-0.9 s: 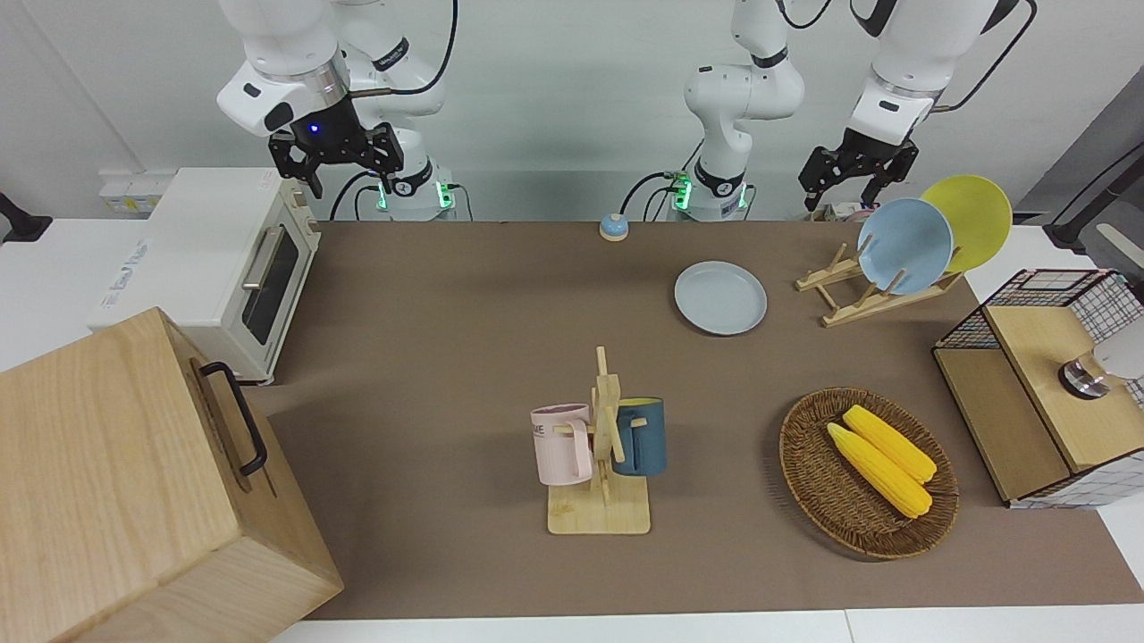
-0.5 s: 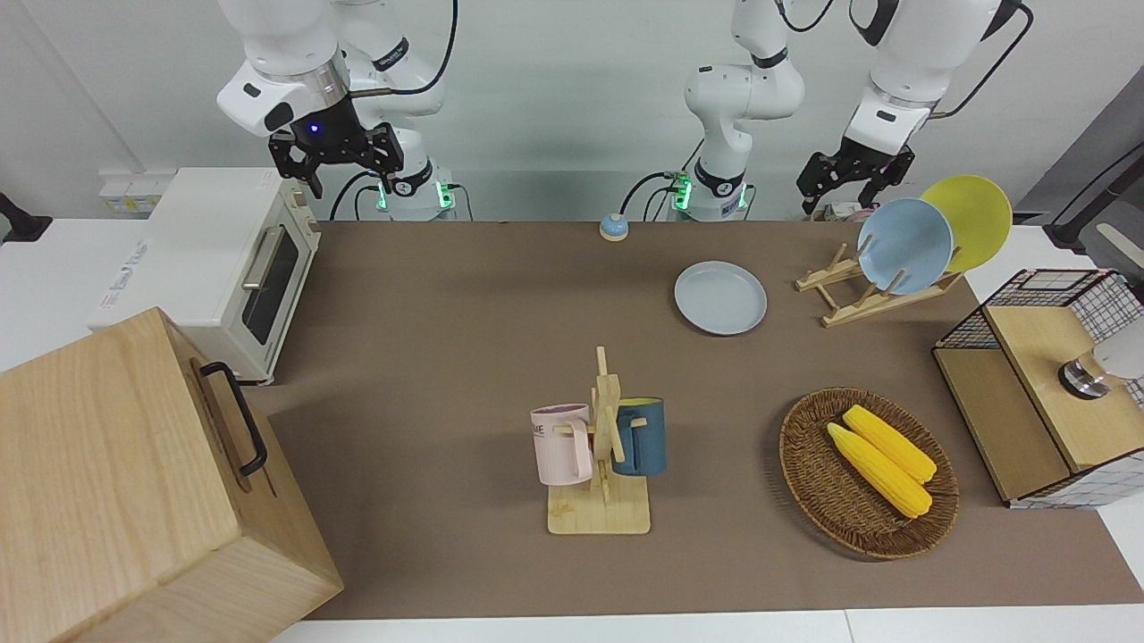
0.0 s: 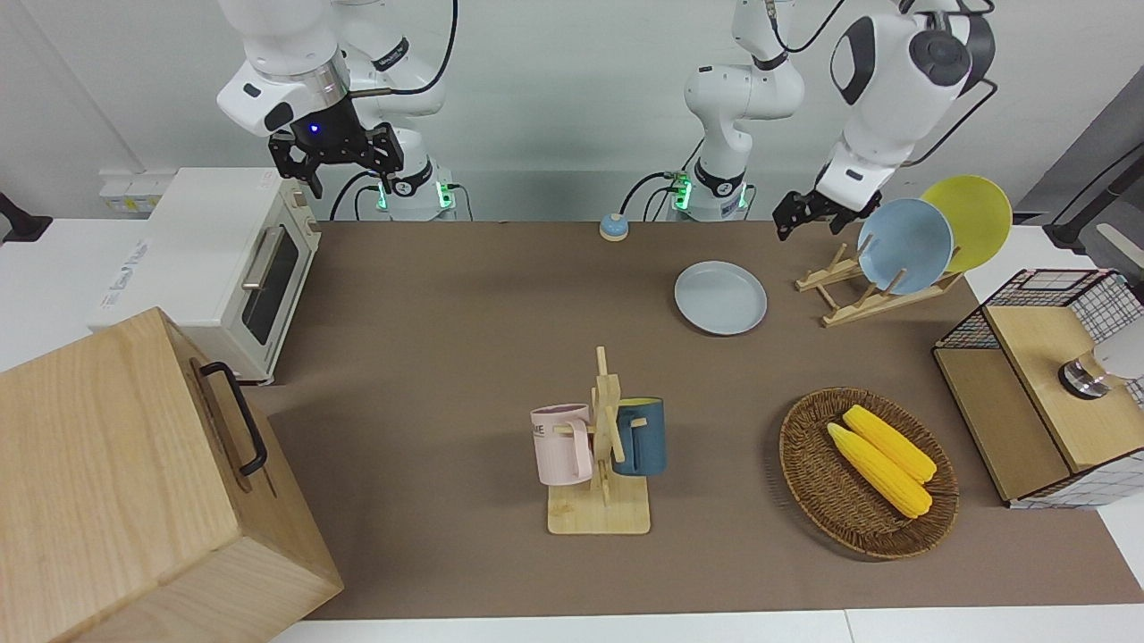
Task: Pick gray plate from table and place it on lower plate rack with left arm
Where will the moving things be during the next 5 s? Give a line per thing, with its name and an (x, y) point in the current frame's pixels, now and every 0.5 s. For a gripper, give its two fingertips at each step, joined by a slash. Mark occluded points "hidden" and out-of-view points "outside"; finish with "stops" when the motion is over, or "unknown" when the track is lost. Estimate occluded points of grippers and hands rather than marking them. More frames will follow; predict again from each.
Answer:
gray plate: (720, 298) (720, 298) (720, 298) (724, 300) (741, 307) (793, 285) (852, 257) (864, 248) (854, 264) stops
robot's left gripper: (785, 234)/(833, 228) (758, 283)/(801, 276) (748, 298)/(787, 290) (760, 300)/(769, 299) (783, 295)/(784, 294) (835, 263)/(837, 262) (900, 220)/(901, 219) (897, 201)/(898, 200) (881, 223)/(882, 222) (863, 240)/(881, 222) (810, 259)/(850, 224)

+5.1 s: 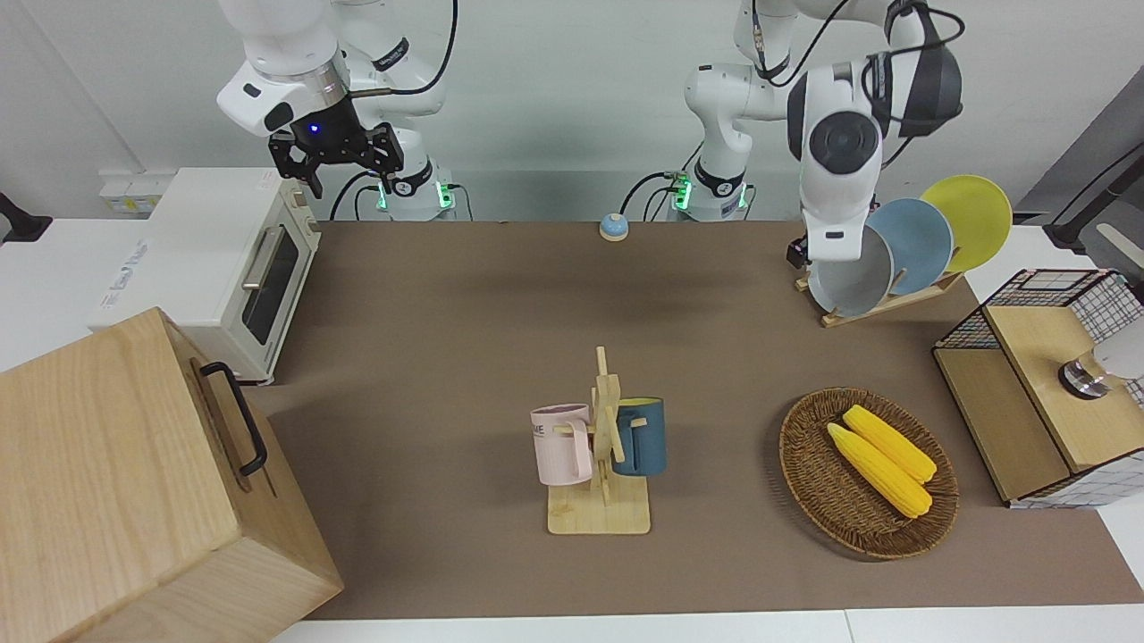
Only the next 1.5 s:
robot's left gripper: (808, 258)/(848, 223) (798, 228)/(852, 212) (823, 198)/(879, 196) (821, 198)/(877, 193)

